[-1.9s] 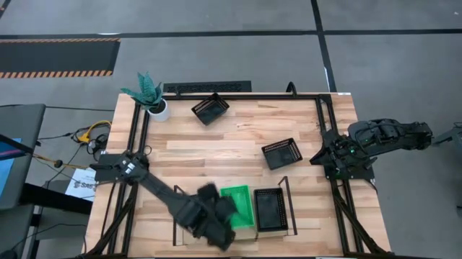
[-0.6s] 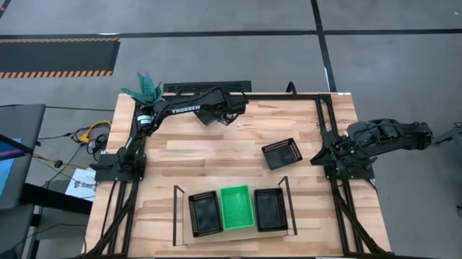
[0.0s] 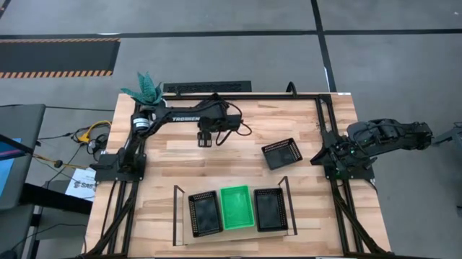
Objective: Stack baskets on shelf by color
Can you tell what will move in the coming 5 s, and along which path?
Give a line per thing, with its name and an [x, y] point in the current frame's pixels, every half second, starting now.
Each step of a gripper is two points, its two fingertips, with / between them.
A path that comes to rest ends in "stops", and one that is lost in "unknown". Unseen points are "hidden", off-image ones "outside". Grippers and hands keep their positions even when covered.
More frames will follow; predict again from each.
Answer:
black plastic basket: [210, 109] [210, 109] [207, 111] [205, 114] [205, 118] [211, 136] [206, 184] [201, 200] [202, 208] stops
robot's left gripper: [201, 121]/[201, 131] [201, 117]/[199, 128] [203, 115]/[201, 125] [203, 123]/[202, 126] [210, 129]/[210, 129] [223, 151]/[223, 151] [214, 205]/[214, 205] [211, 217]/[211, 217] [207, 214]/[210, 219] [223, 193]/[228, 202] [230, 186]/[234, 195]
robot's right gripper: [311, 165]/[310, 162] [311, 165]/[310, 162] [311, 165]/[310, 162] [311, 165]/[310, 163] [311, 165]/[310, 163] [311, 165]/[310, 163] [311, 165]/[310, 162] [309, 161]/[309, 159] [309, 161]/[309, 159] [305, 150]/[305, 147] [307, 152]/[308, 151]

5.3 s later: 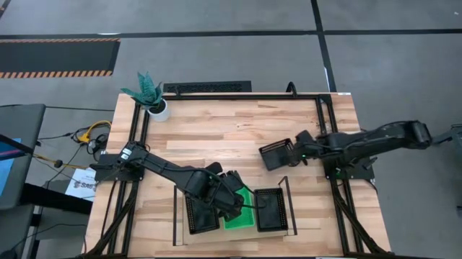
black plastic basket: [279, 155] [251, 161] [251, 161] [251, 161] [251, 161] [251, 161] [251, 160] [251, 156] [251, 142] [246, 143] [229, 175]
robot's left gripper: [230, 186]/[234, 195] [233, 177]/[236, 186] [235, 151]/[235, 160] [241, 155]/[239, 163] [240, 163]/[236, 170] [239, 166]/[234, 172] [240, 165]/[236, 171] [237, 165]/[236, 165] [242, 154]/[242, 154] [238, 156]/[238, 156] [222, 197]/[222, 197]
robot's right gripper: [296, 150]/[296, 150] [258, 141]/[258, 141] [276, 151]/[276, 150] [282, 169]/[282, 169] [282, 176]/[282, 175] stops

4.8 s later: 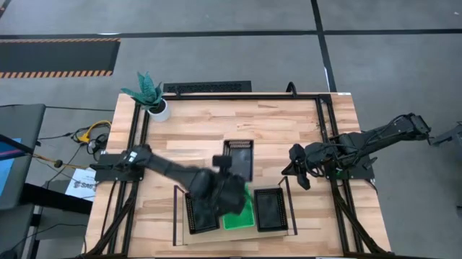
black plastic basket: [238, 160] [216, 197] [207, 203] [200, 206] stops
robot's left gripper: [231, 179]/[231, 179] [211, 218]/[211, 218] [200, 232]/[200, 232] [196, 226]/[196, 226] [198, 222]/[199, 225] [207, 215]/[210, 221] [210, 212]/[212, 217] [214, 207]/[215, 211] [221, 193]/[223, 198] [168, 147]/[171, 153] [167, 152]/[168, 156]
robot's right gripper: [282, 175]/[282, 174] [281, 174]/[281, 173] [281, 174]/[281, 173] [281, 174]/[281, 173] [281, 174]/[281, 173] [280, 174]/[280, 173] [280, 174]/[280, 173] [274, 171]/[273, 169] [299, 171]/[297, 169] [317, 151]/[316, 150] [310, 159]/[310, 158]

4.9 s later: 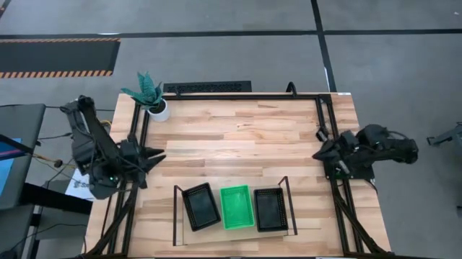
robot's left gripper: [165, 150]/[167, 154] [169, 155]/[170, 158] [167, 181]/[165, 185] [159, 186]/[156, 191] [146, 211]/[141, 214] [152, 206]/[148, 209] stops
robot's right gripper: [316, 156]/[315, 155] [301, 166]/[300, 164] [301, 159]/[301, 157] [291, 149]/[290, 148] [292, 157]/[291, 156] stops

